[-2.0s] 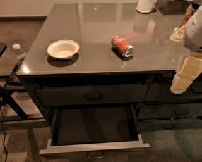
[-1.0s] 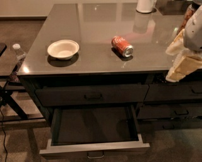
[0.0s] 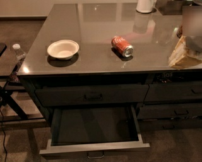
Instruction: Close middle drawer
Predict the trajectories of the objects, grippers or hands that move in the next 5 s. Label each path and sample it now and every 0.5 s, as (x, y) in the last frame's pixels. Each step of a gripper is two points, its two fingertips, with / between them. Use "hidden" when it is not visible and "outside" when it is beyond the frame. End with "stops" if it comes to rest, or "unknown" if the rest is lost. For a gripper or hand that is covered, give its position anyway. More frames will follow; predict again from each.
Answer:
robot gripper with yellow fingers: (169, 61)/(170, 64) (172, 84)/(173, 87) (175, 107)/(175, 110) (175, 125)/(176, 128) (171, 135)/(172, 139) (158, 149)/(159, 152) (154, 153)/(155, 157) (144, 155)/(145, 158) (139, 154)/(139, 158) (135, 153)/(135, 157) (132, 152)/(132, 156)

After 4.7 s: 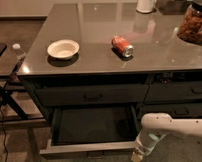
dark gray drawer with metal handle: (94, 130) (94, 130) (94, 127) (94, 123) (94, 122) (94, 122) (94, 118) (94, 112) stops
robot gripper with yellow fingers: (134, 153)/(134, 157) (131, 152)/(131, 155) (127, 147)/(128, 150) (125, 143)/(126, 146) (126, 143)/(126, 146) (126, 139)/(124, 151) (127, 131)/(121, 157) (128, 128)/(121, 159) (126, 137)/(123, 152) (124, 141)/(124, 145) (122, 135)/(122, 138)

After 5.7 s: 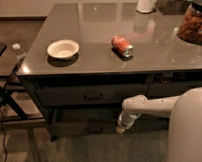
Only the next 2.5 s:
dark gray drawer with metal handle: (94, 112) (94, 112) (94, 112) (94, 111) (94, 107) (93, 104)
robot gripper with yellow fingers: (119, 127)/(119, 130) (119, 127)/(119, 130) (119, 124)/(117, 134) (120, 121)/(116, 138) stops

